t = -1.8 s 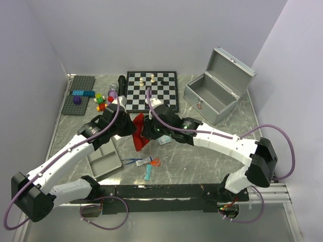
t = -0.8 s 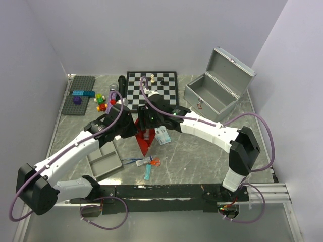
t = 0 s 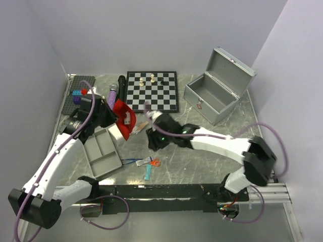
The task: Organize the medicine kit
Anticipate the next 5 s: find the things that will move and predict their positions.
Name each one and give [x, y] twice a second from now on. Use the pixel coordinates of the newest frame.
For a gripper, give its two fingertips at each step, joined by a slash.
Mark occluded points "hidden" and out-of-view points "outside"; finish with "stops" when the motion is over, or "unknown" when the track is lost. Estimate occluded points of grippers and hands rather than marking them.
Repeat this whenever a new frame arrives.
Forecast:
red first aid pouch: [125, 119] [114, 123] [114, 124] [117, 125] [124, 125] [134, 128] [137, 129] [141, 130] [139, 130] [126, 126] [117, 121]
small white bottle: [127, 118] [116, 121] [116, 123] [119, 124] [126, 125] [137, 128] [139, 129] hidden hidden [127, 126] [119, 120]
white and blue packet: [144, 161] [144, 161] [143, 159] [143, 152] [146, 135] [142, 126] [142, 126] [141, 127] hidden [124, 122] [117, 117]
robot's left gripper: [118, 117]/[118, 117] [108, 121]/[108, 121] [108, 122]/[108, 122] [109, 123]/[109, 123] [116, 124]/[116, 124] [130, 126]/[130, 126] [132, 126]/[132, 126] [136, 127]/[136, 127] [135, 126]/[135, 126] [120, 124]/[120, 124] [111, 119]/[111, 119]
robot's right gripper: [148, 148]/[155, 144] [142, 163]/[150, 153] [144, 163]/[151, 154] [150, 157]/[151, 155] [152, 143]/[152, 143] [145, 131]/[145, 131] [145, 132]/[145, 132] [142, 127]/[143, 127] [139, 128]/[149, 124] [151, 137]/[160, 132] [151, 163]/[157, 157]

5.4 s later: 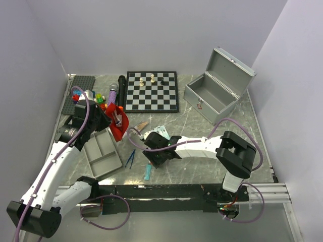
red first aid pouch: [117, 122] [117, 122] [117, 123] [118, 125] [119, 126] [119, 126] [129, 128] [138, 130] [138, 129] [139, 129] [136, 127]
small white bottle: [119, 120] [119, 121] [119, 122] [120, 124] [121, 124] [122, 125] [132, 127] [141, 130] [141, 129] hidden hidden
white and blue packet: [117, 117] [117, 118] [117, 119] [118, 121] [118, 121] [119, 122] [130, 125] [140, 128] [140, 127] [140, 125] [136, 124]
orange-handled scissors: [153, 163] hidden hidden [157, 153] [156, 154] [157, 153] [152, 144] [147, 136] [144, 135] [142, 130] hidden
robot's left gripper: [110, 119]/[110, 119] [111, 120]/[111, 120] [111, 121]/[111, 121] [112, 122]/[112, 122] [112, 123]/[112, 123] [113, 123]/[113, 123] [119, 125]/[119, 125] [132, 128]/[132, 128] stops
robot's right gripper: [153, 165]/[160, 159] [159, 160]/[160, 158] [157, 157]/[161, 153] [156, 152]/[159, 150] [155, 155]/[159, 152] [158, 153]/[158, 153] [158, 144]/[158, 144] [147, 136]/[147, 136] [145, 137]/[145, 137] [142, 132]/[142, 132] [138, 132]/[148, 130]

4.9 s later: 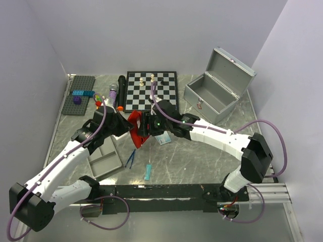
red first aid pouch: [139, 129] [128, 124] [113, 125] [113, 125] [113, 125] [113, 126] [114, 127] [114, 128] [120, 128] [130, 130] [134, 129]
small white bottle: hidden [130, 123] [114, 123] [114, 123] [114, 124] [115, 125] [115, 126] [116, 126] [123, 127] [133, 129] hidden
white and blue packet: [139, 125] [127, 121] [111, 121] [111, 121] [111, 122] [112, 123] [112, 124] [113, 124] [119, 125] [130, 126] hidden
teal sachet: [148, 172] [148, 172] [148, 172] [148, 172] [150, 172] [153, 170] [154, 168] [154, 168] [155, 156] [149, 136] [137, 131]
robot's left gripper: [133, 126]/[133, 126] [121, 122]/[121, 122] [106, 122]/[106, 122] [106, 123]/[106, 123] [106, 124]/[106, 124] [107, 124]/[107, 124] [107, 124]/[107, 124] [108, 126]/[108, 126] [113, 126]/[113, 126] [125, 127]/[125, 127] [129, 127]/[129, 127]
robot's right gripper: [137, 133]/[147, 132] [147, 141]/[155, 137] [143, 169]/[151, 161] [147, 173]/[155, 164] [148, 172]/[154, 165] [152, 166]/[159, 159] [152, 170]/[160, 163] [152, 169]/[156, 165] [154, 161]/[155, 161] [147, 134]/[148, 134] [135, 130]/[136, 130]

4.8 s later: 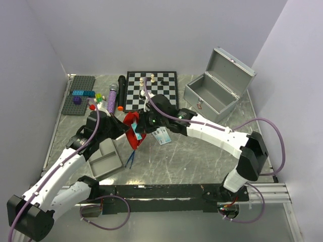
red first aid pouch: [134, 130] [134, 129] [128, 124] [107, 118] [104, 121] [105, 124] [105, 125] [108, 125] [109, 127] [111, 129] [114, 130]
white and blue packet: hidden hidden [126, 119] [106, 115] [102, 118] [103, 121] [103, 122] [106, 122] [108, 124] [109, 126] [113, 126]
teal sachet: [136, 131] [138, 132] [133, 127] [112, 119] [108, 123] [109, 126] [109, 126] [112, 127] [113, 129] [115, 131] [119, 132]
blue tweezers: [131, 159] [131, 159] [131, 159] [131, 159] [131, 159] [133, 158] [142, 155] [146, 155] [147, 155] [147, 155] [152, 155]
robot's left gripper: [129, 127]/[129, 127] [130, 127]/[130, 127] [124, 124]/[124, 124] [98, 114]/[98, 114] [98, 121]/[98, 121] [98, 123]/[98, 123] [99, 124]/[99, 124] [101, 123]/[101, 123] [104, 126]/[104, 126] [104, 128]/[104, 128] [108, 127]/[108, 127]
robot's right gripper: [136, 130]/[137, 130] [134, 129]/[139, 128] [138, 124]/[147, 121] [137, 149]/[145, 144] [129, 154]/[139, 147] [133, 153]/[142, 146] [141, 150]/[148, 146] [144, 148]/[154, 142] [142, 153]/[152, 149] [145, 154]/[149, 152] [151, 153]/[151, 153]

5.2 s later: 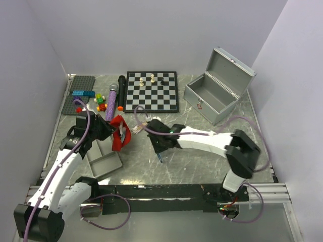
red first aid pouch: [120, 133] [132, 130] [141, 134] [142, 132] [142, 132] [155, 139] [160, 155] [162, 157] [162, 155] [159, 154] [169, 139]
white and blue packet: [121, 129] [134, 126] hidden hidden hidden [159, 139] [163, 156] [165, 159] [165, 157] [164, 155] [172, 142]
teal sachet: [124, 134] [138, 131] hidden hidden [144, 137] [157, 147] [160, 162] [161, 165] [161, 163] [157, 162] [164, 147]
blue tweezers: [157, 153] [143, 139] [143, 135] [144, 136] [144, 136] hidden hidden hidden hidden hidden hidden
robot's left gripper: [116, 129]/[116, 129] [127, 127]/[127, 127] [136, 130]/[136, 130] [137, 128]/[137, 128] [136, 129]/[136, 129] [153, 136]/[153, 136] [158, 149]/[158, 149] [160, 152]/[160, 152] [160, 149]/[160, 149] [159, 143]/[161, 147] [142, 129]/[149, 134]
robot's right gripper: [156, 150]/[157, 150] [142, 136]/[142, 136] [142, 132]/[142, 132] [138, 133]/[143, 132] [138, 129]/[148, 127] [163, 130]/[173, 121] [168, 140]/[179, 127] [165, 145]/[172, 133] [164, 149]/[169, 138] [165, 144]/[165, 144] [175, 131]/[175, 131]

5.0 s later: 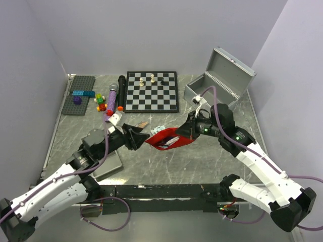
red first aid pouch: [170, 139] [169, 141] [169, 142] [170, 143] [163, 133] [157, 130] [161, 141] [161, 144] [160, 142] stops
white and blue packet: [172, 141] [172, 143] [172, 145] [171, 146] [167, 133] hidden hidden hidden hidden hidden hidden
robot's left gripper: [142, 129]/[149, 134] [142, 132]/[147, 139] [147, 140]/[150, 147] [150, 146]/[150, 146] [152, 124]/[152, 124] [149, 124]/[149, 124] [153, 141]/[153, 141] [154, 138]/[154, 138] [155, 137]/[155, 137] stops
robot's right gripper: [175, 131]/[175, 131] [176, 132]/[176, 132] [177, 133]/[177, 133] [177, 133]/[177, 133] [177, 121]/[185, 120] [176, 127]/[185, 124] [158, 142]/[166, 137] [153, 149]/[160, 144] [153, 144]/[157, 141] [154, 143]/[154, 143] [158, 139]/[158, 139]

